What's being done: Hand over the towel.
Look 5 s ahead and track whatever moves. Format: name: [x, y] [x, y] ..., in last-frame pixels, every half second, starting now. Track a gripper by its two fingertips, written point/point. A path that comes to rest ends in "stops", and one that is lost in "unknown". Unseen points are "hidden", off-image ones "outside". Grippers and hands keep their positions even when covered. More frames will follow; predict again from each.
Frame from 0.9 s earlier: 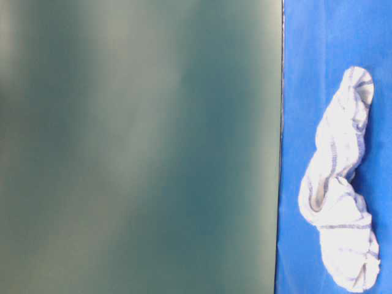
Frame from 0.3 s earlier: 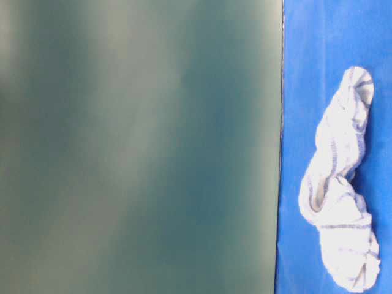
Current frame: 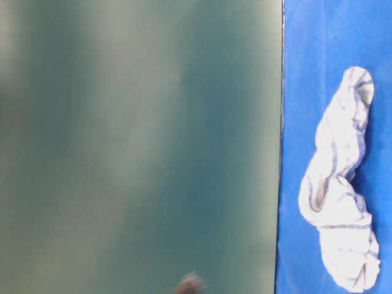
white towel with blue stripes: [340, 181] [340, 181] [342, 178] [256, 199] [124, 179] [125, 182] [135, 184] [152, 213] [163, 231] [166, 226] [148, 177]
left gripper: outside [358, 229]/[340, 236] [363, 236]/[354, 237] [207, 238]/[201, 236] [86, 222]/[82, 221] [86, 222]/[82, 221] [96, 221]/[92, 220] [101, 219]/[96, 218] [103, 217]/[98, 217] [106, 216]/[101, 216] [89, 231]/[105, 217]
right gripper: outside outside outside outside outside outside [98, 157]/[118, 154] [124, 197]/[139, 190] [147, 223]/[155, 214] [154, 219]/[158, 213] [135, 159]/[139, 154]

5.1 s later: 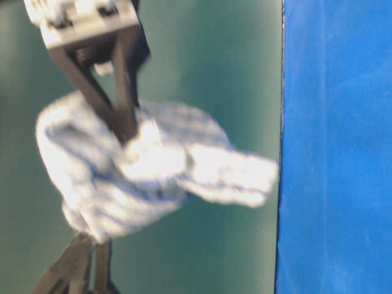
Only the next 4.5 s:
white towel with blue stripes: [142, 164] [115, 86] [196, 129] [306, 150] [349, 161] [349, 164] [353, 167] stops
left gripper: [85, 235]/[105, 217] [63, 271]/[87, 249] [59, 268]/[85, 247] [59, 268]/[83, 247] [58, 268]/[83, 247] [58, 268]/[83, 247] [60, 268]/[85, 247] [64, 276]/[84, 256] [66, 293]/[77, 279] outside
right gripper: [129, 142]/[134, 137] [105, 62]/[110, 57] [183, 108]/[186, 104] [318, 136]/[316, 132] [366, 143]/[359, 139] [315, 131]/[308, 128] [144, 90]/[153, 90] [88, 27]/[103, 40] [80, 4]/[90, 17] outside

